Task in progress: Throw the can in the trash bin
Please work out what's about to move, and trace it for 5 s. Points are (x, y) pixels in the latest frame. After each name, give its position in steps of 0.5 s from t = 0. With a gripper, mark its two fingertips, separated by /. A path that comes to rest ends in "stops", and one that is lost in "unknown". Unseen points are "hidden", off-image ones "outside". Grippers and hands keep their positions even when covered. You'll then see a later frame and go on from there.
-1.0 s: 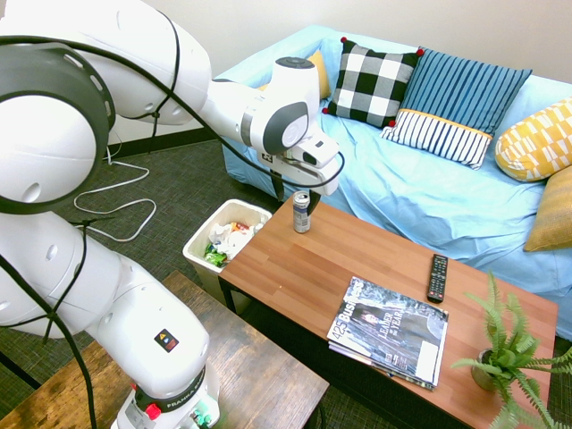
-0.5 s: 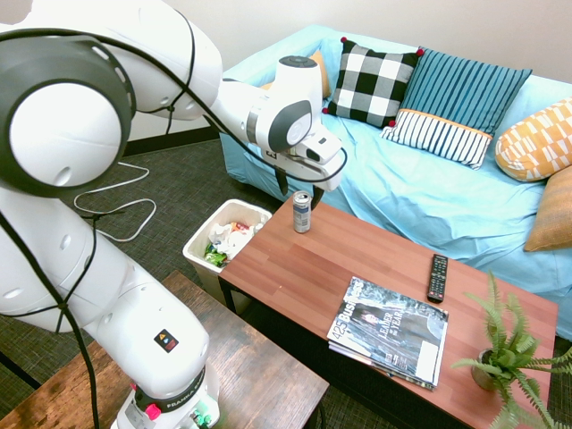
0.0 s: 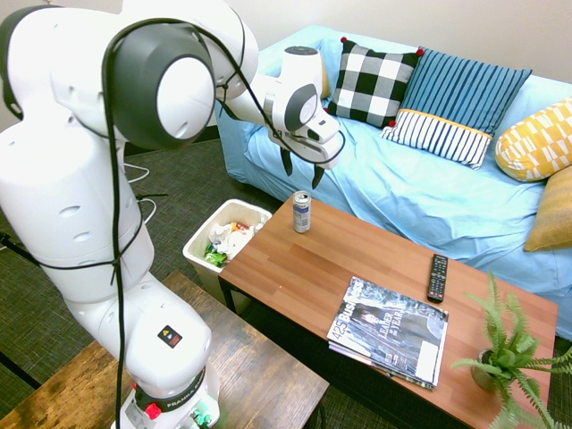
silver and blue can: (302, 213) (302, 213) (302, 213) (302, 213) (302, 213) (302, 213) (302, 213) (278, 191) (254, 175) (236, 196) (241, 218)
gripper: (315, 185)/(292, 173) (312, 189)/(292, 177) (306, 199)/(287, 187) (310, 204)/(292, 192) (308, 209)/(291, 196) (310, 210)/(293, 198) (309, 207)/(295, 197) (302, 187)/(290, 179) (258, 163)/(246, 159) (236, 179)/(224, 178) (238, 174)/(225, 173)

